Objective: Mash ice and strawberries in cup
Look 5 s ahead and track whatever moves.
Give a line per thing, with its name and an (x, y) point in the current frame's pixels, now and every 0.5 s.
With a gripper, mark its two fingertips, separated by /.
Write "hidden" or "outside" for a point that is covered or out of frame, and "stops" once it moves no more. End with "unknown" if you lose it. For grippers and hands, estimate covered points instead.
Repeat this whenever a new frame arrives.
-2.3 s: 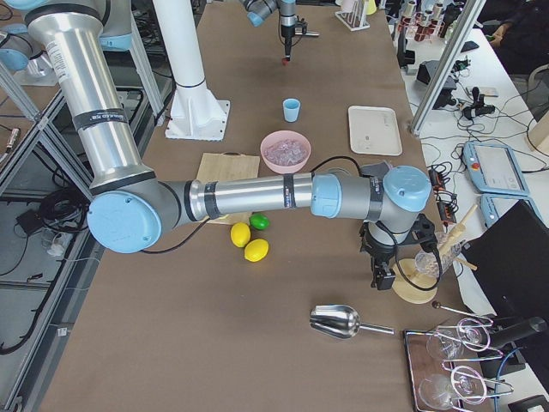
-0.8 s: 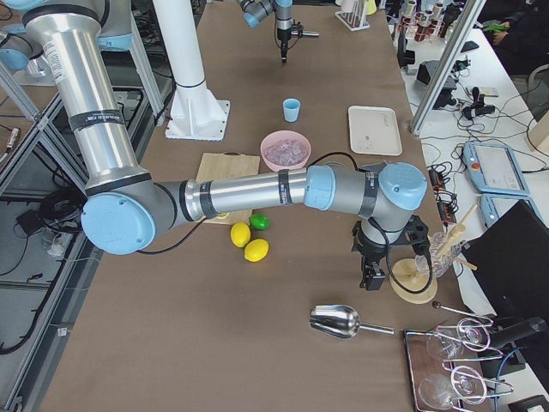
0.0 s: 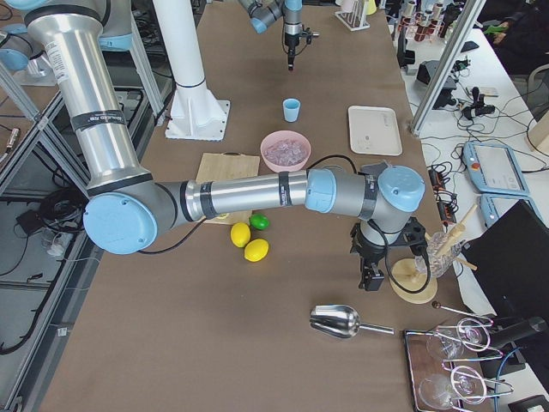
red strawberry: (291, 69) (294, 77) (296, 86) (298, 92) hidden hidden hidden hidden hidden hidden hidden
robot's left gripper: (290, 68)/(289, 70) (301, 73)/(301, 76) (304, 82)/(304, 85) (296, 93)/(296, 96) (292, 97)/(292, 101) (291, 94)/(291, 102) (294, 80)/(293, 89) (304, 60)/(302, 69) (312, 38)/(310, 47) (316, 29)/(313, 38) (317, 24)/(314, 33)
robot's right gripper: (354, 255)/(362, 286) (352, 255)/(361, 287) (352, 254)/(361, 286) (353, 253)/(362, 284) (354, 253)/(363, 283) (353, 253)/(362, 284) (352, 258)/(359, 289) (358, 263)/(364, 293) (357, 255)/(361, 285) (333, 254)/(336, 284) (313, 256)/(316, 286)

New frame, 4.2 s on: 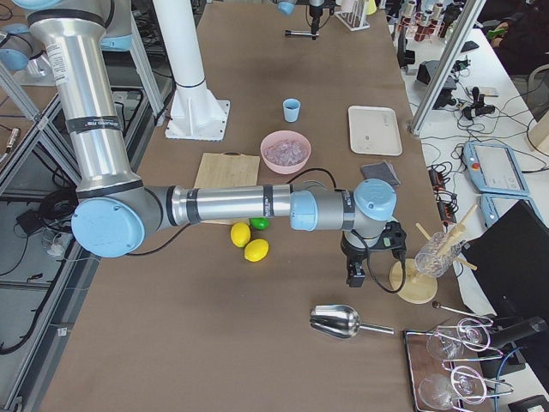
robot's right gripper: (347, 252)/(351, 282) (325, 256)/(327, 286) (308, 255)/(310, 285) (309, 254)/(310, 285) (310, 251)/(313, 281) stops

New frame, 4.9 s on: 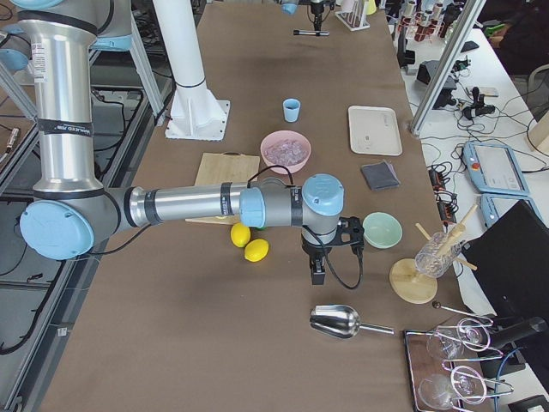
steel muddler with black tip: (311, 33) (322, 35) (332, 38) (333, 43) (325, 51) (310, 63) (302, 70) (300, 74) (298, 82) stops
robot's left gripper: (318, 35)/(317, 37) (339, 36)/(337, 38) (343, 35)/(341, 35) (337, 47)/(334, 47) (332, 43)/(329, 43) (313, 63)/(309, 64) (306, 58)/(301, 60) (304, 70)/(300, 72) stops

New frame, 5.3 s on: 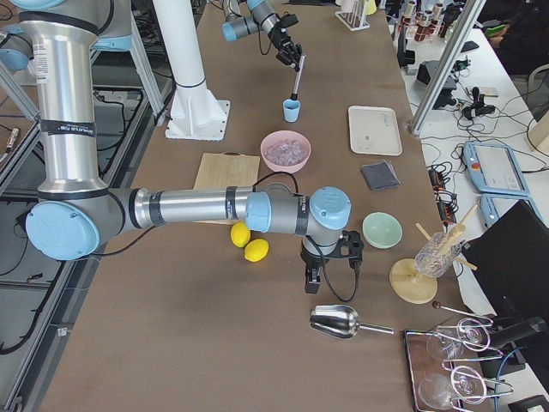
steel muddler with black tip: (298, 78) (298, 84) (300, 79) (306, 65) (320, 35) (318, 32) (322, 37) (326, 40) stops
robot's left gripper: (303, 70)/(299, 72) (303, 77)/(299, 79) (304, 71)/(300, 74) (321, 49)/(318, 51) (325, 32)/(325, 34) (320, 22)/(319, 24) (321, 18)/(321, 20) (328, 13)/(327, 16) outside/(329, 3) outside outside

